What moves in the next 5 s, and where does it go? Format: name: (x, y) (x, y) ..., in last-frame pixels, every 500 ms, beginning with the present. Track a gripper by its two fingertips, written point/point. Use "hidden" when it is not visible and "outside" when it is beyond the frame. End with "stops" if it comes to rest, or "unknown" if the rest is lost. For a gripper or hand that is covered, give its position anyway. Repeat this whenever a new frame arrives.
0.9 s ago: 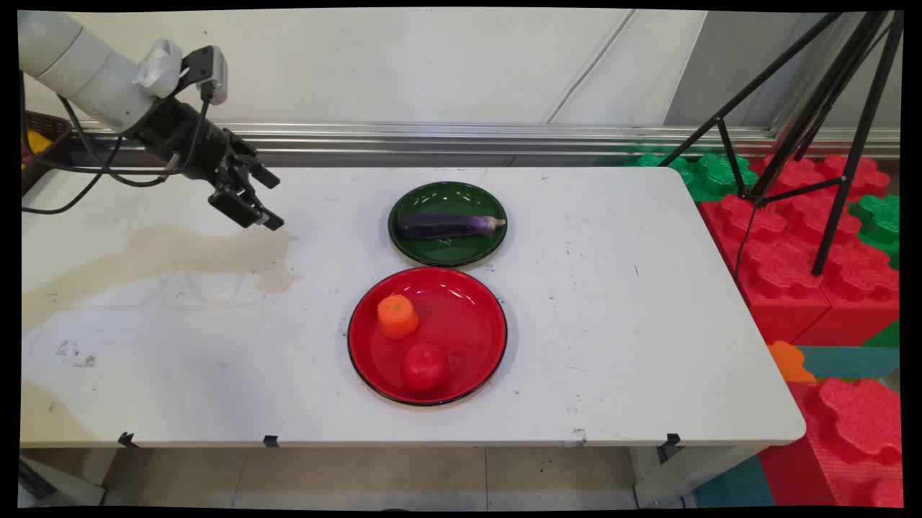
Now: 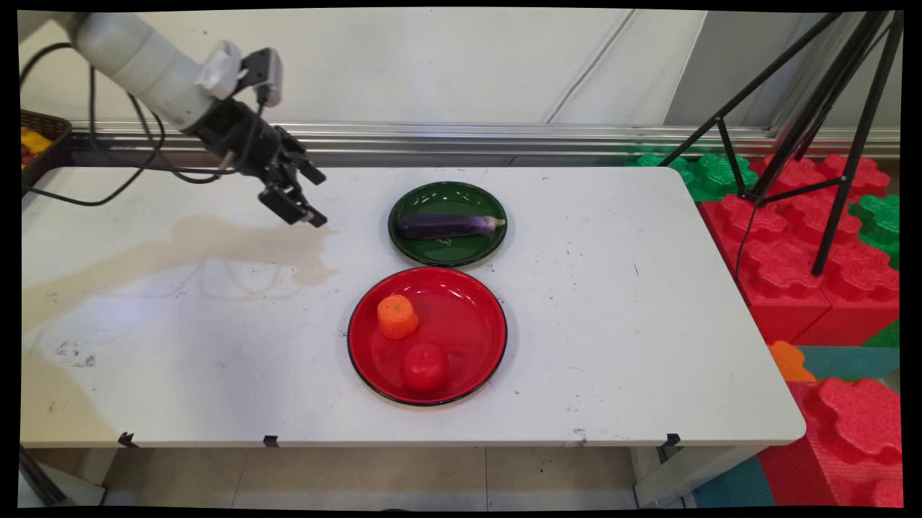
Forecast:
black two-finger gripper: (323, 223)/(321, 181) (361, 224)/(360, 183) (389, 226)/(392, 186) (402, 229)/(408, 193) (409, 234)/(415, 199) (410, 237)/(416, 202) (410, 240)/(416, 205) (411, 240)/(416, 208) (411, 237)/(415, 217) (408, 233)/(413, 216) (403, 224)/(407, 207)

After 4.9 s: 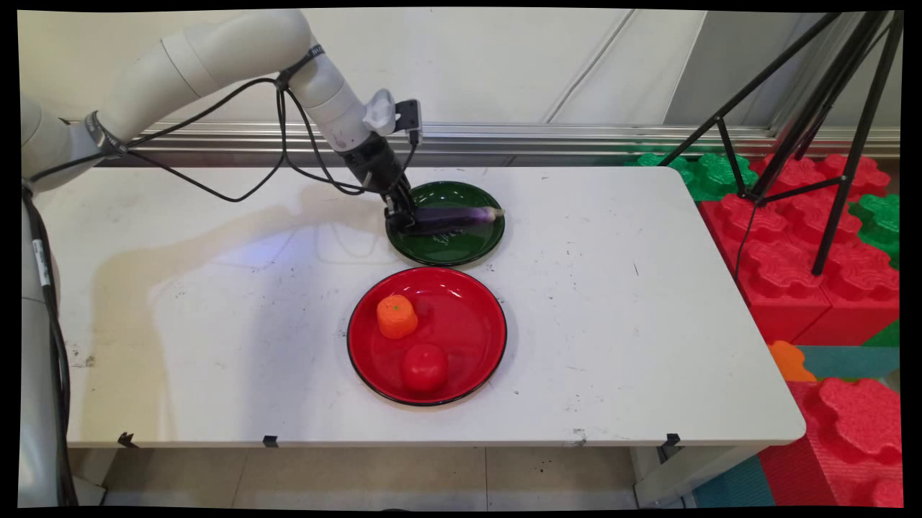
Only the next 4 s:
purple eggplant: (444, 219) (434, 204) (416, 191) (386, 185) (356, 185) (322, 200) (289, 215) (270, 230) (279, 243)
black two-finger gripper: (406, 227)/(411, 210) (394, 214)/(398, 198) (375, 200)/(381, 185) (344, 193)/(350, 177) (311, 192)/(319, 176) (279, 205)/(287, 189) (247, 219)/(255, 203) (228, 232)/(237, 216) (233, 243)/(248, 226)

